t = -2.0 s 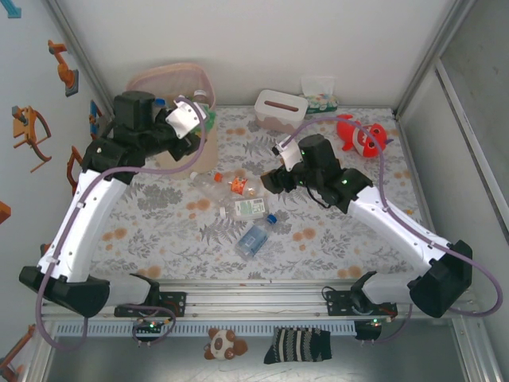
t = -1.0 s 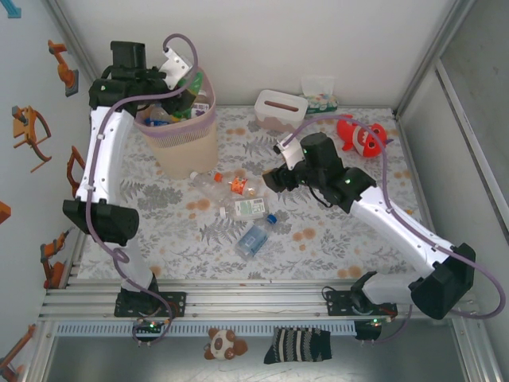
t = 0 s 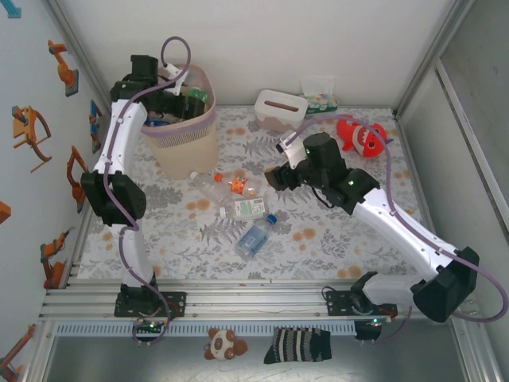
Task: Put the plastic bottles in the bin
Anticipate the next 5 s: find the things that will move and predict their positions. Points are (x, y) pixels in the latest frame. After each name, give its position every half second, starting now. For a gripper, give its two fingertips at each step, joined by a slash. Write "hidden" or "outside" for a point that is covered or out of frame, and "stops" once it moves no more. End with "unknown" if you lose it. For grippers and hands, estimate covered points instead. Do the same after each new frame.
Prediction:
green plastic bottle: (193, 103) (191, 108) (189, 114) (187, 120) hidden hidden hidden hidden hidden hidden (187, 121)
bottle with blue cap and pale blue label: (254, 238) (254, 238) (254, 238) (254, 238) (254, 238) (254, 238) (254, 238) (254, 239) (261, 236) (270, 200) (271, 181)
robot's left gripper: (189, 105)/(204, 110) (183, 80)/(201, 87) (203, 93)/(206, 94) (200, 104)/(203, 104) (196, 89)/(203, 91) (212, 140)/(223, 142) (212, 148)/(224, 149) (213, 151)/(225, 152) (217, 149)/(231, 151) (245, 155)/(254, 168) (262, 169)/(266, 185)
robot's right gripper: (268, 171)/(285, 158) (270, 169)/(288, 155) (270, 169)/(288, 155) (270, 169)/(288, 156) (268, 168)/(287, 162) (269, 181)/(288, 186) (271, 217)/(285, 227) (264, 216)/(273, 225) (271, 212)/(277, 218) (275, 166)/(283, 168) (276, 149)/(284, 151)

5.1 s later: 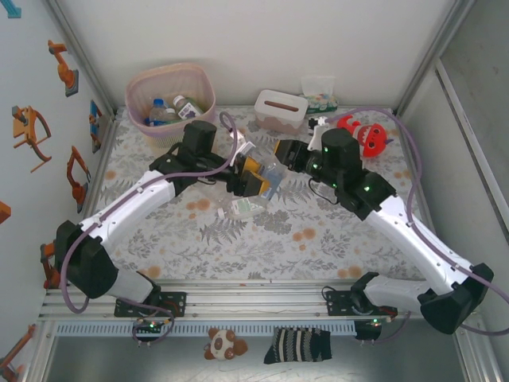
bottle with blue cap and pale blue label: (271, 177) (269, 174) (246, 129) (207, 91) (180, 74) (188, 83) (196, 94) (198, 96) stops
robot's left gripper: (264, 173)/(267, 187) (266, 177)/(268, 187) (245, 142)/(253, 150) (189, 94)/(201, 97) (178, 85)/(192, 82) (191, 99)/(203, 93) (186, 98)/(205, 88) (196, 86)/(202, 83) (203, 97)/(205, 97) (197, 92)/(199, 91) (209, 120)/(216, 120)
robot's right gripper: (277, 145)/(284, 147) (276, 140)/(287, 143) (284, 139)/(301, 144) (286, 140)/(304, 145) (287, 140)/(305, 145) (293, 140)/(312, 144) stops

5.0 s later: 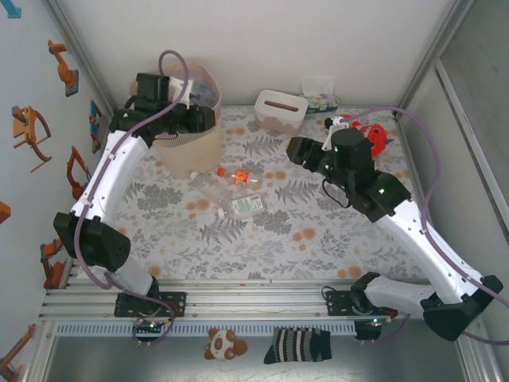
clear unlabelled bottle with white cap: (210, 187) (210, 187) (210, 187) (210, 187) (211, 189) (205, 189) (195, 169) (195, 132) (188, 115) (181, 105) (173, 94)
robot's left gripper: (208, 119)/(216, 119) (213, 157)/(227, 161) (210, 180)/(228, 171) (208, 195)/(222, 180) (210, 199)/(221, 186) (206, 197)/(216, 186) (199, 183)/(211, 175) (191, 144)/(206, 148) (158, 108)/(173, 119) (153, 87)/(164, 100) (152, 87)/(161, 100)
robot's right gripper: (292, 142)/(310, 147) (294, 147)/(313, 152) (296, 151)/(315, 155) (299, 153)/(318, 157) (297, 154)/(316, 159) (297, 154)/(317, 158) (296, 149)/(316, 153) (293, 142)/(313, 145) (292, 136)/(313, 138) (301, 135)/(322, 138) (294, 139)/(315, 140)

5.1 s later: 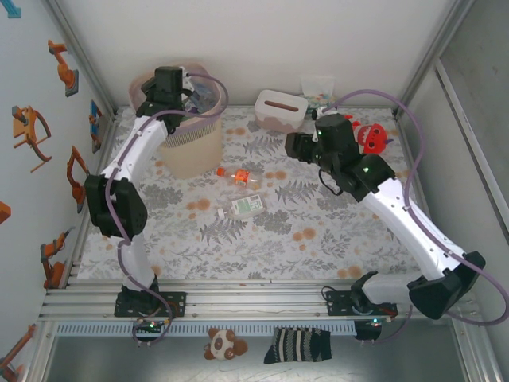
robot's left gripper: (153, 86)/(162, 99) (153, 80)/(166, 100) (153, 72)/(171, 88) (157, 89)/(167, 95) (159, 96)/(168, 99) (168, 78)/(178, 81) (185, 88)/(192, 90) (183, 86)/(190, 88) (156, 76)/(165, 77) (134, 82)/(142, 82) (153, 84)/(159, 84)

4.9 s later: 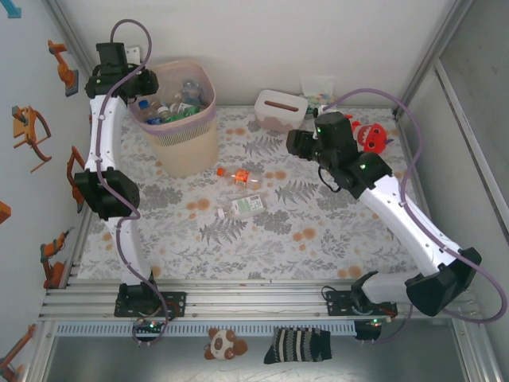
square bottle with green and white label: (243, 207) (243, 207) (243, 207) (243, 207) (243, 207) (243, 207) (243, 207) (243, 208) (243, 208) (243, 190) (236, 161)
robot's left gripper: (149, 83)/(156, 82) (158, 85)/(164, 85) (170, 80)/(177, 81) (220, 134)/(228, 140) (231, 174)/(241, 183) (240, 194)/(249, 212) (244, 197)/(250, 220) (245, 202)/(249, 219) (245, 202)/(249, 218) (245, 182)/(251, 198) (233, 152)/(243, 167)

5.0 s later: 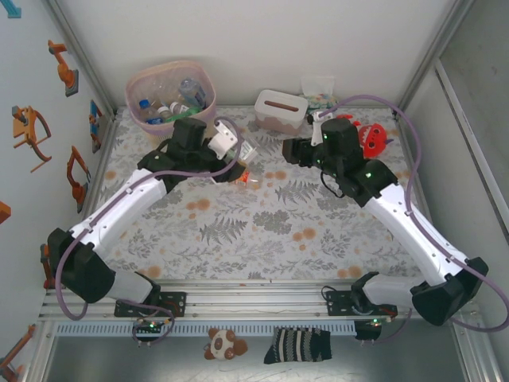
square bottle with green and white label: (236, 161) (216, 102) (193, 102) (171, 103) (152, 104) (148, 108) (147, 107) hidden (147, 107) stops
robot's left gripper: (232, 151)/(243, 166) (206, 97)/(224, 107) (167, 79)/(186, 78) (140, 92)/(159, 84) (133, 101)/(153, 91) (132, 97)/(157, 84) (164, 95)/(187, 90) (217, 102)/(239, 106) (232, 131)/(254, 124) (229, 170)/(245, 155) (236, 178)/(250, 160)
robot's right gripper: (287, 143)/(307, 141) (287, 143)/(307, 140) (286, 144)/(307, 140) (286, 142)/(306, 139) (285, 142)/(305, 139) (285, 142)/(305, 139) (285, 142)/(305, 139) (286, 142)/(306, 139) (289, 143)/(310, 140) (294, 146)/(315, 143) (294, 150)/(315, 147)

